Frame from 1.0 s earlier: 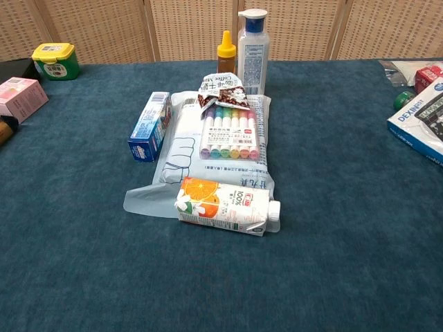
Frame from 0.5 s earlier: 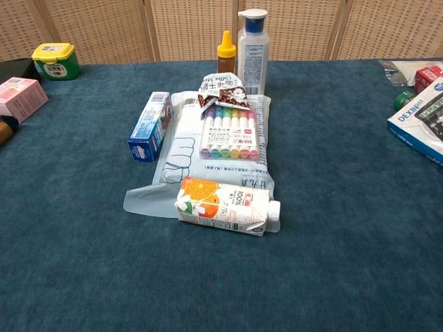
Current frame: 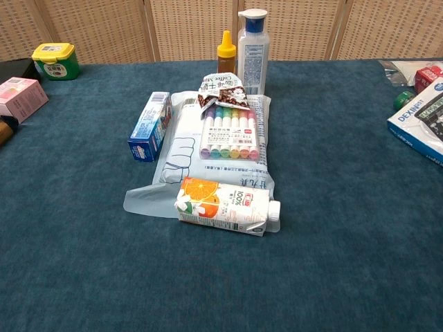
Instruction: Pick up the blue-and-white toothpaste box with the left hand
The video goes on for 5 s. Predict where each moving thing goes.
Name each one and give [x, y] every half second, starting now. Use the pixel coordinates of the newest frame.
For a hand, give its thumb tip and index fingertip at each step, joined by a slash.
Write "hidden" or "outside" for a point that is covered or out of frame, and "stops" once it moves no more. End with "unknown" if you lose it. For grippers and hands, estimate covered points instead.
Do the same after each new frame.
blue-and-white toothpaste box: [150, 127] [150, 127] [150, 127] [150, 127] [150, 127] [131, 128] [128, 130] [128, 130] [128, 130] [131, 130] [127, 132]
left robot hand: outside [0, 113]/[25, 64] [62, 113]/[99, 68] [114, 119]/[155, 80] [146, 133]/[182, 102] [107, 138]/[145, 111] [61, 134]/[104, 102] [71, 133]/[116, 98] [98, 138]/[142, 105] [116, 143]/[159, 114] [115, 146]/[146, 128]

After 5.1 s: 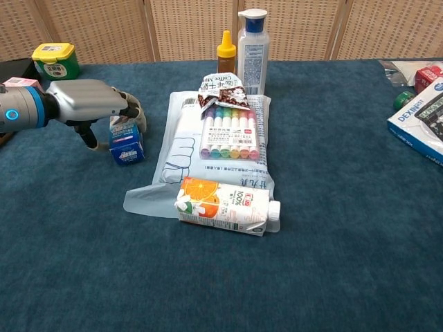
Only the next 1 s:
blue-and-white toothpaste box: [126, 133] [99, 74] hidden
left robot hand: [114, 147]/[144, 131] [87, 87]/[109, 59] outside

